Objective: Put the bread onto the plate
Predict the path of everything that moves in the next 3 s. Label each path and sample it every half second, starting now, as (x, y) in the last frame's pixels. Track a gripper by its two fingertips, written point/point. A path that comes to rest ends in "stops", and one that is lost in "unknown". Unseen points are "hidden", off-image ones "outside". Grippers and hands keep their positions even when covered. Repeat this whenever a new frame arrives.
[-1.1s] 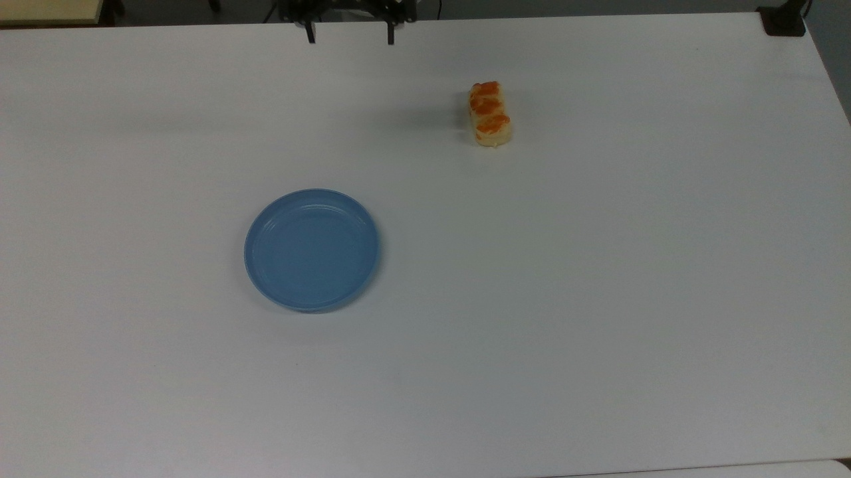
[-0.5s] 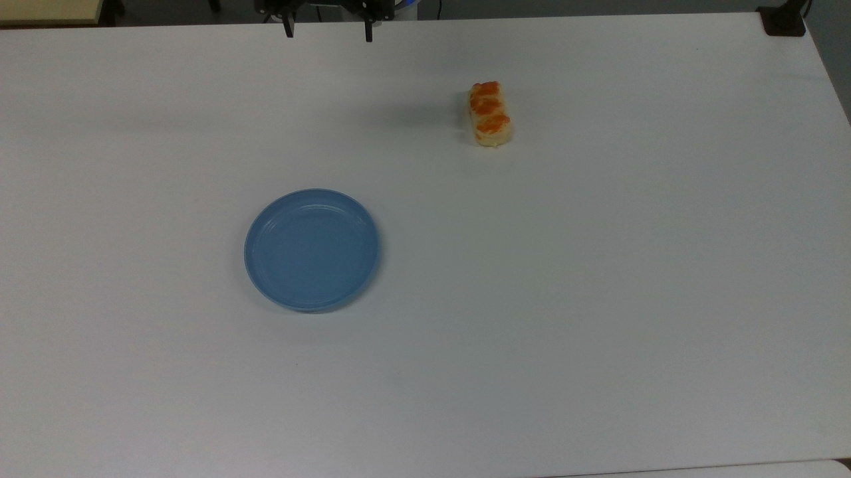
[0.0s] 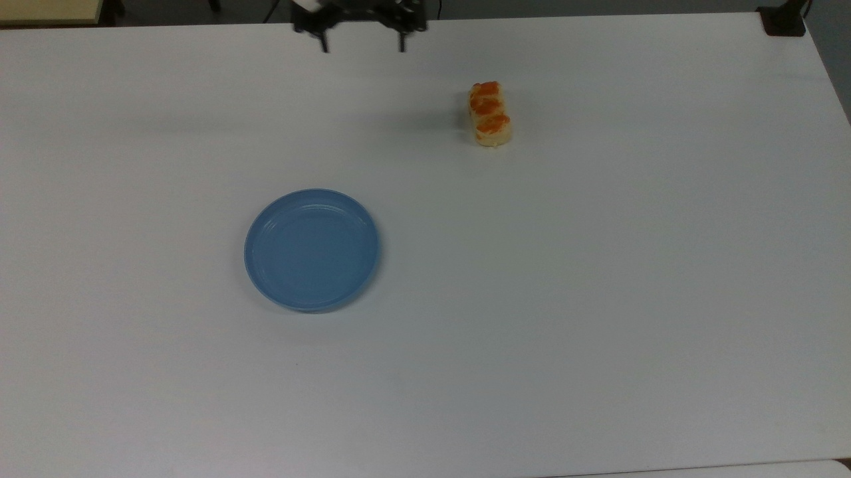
golden bread loaf: (489, 114) (489, 114) (489, 114) (487, 117) (407, 140) (334, 208) (325, 250)
black robot gripper: (326, 52)/(402, 52) (443, 86)/(506, 75) (477, 107)/(532, 96) (471, 114)/(515, 105) (390, 129)/(426, 126) (317, 194)/(353, 195) (296, 230)/(351, 234)

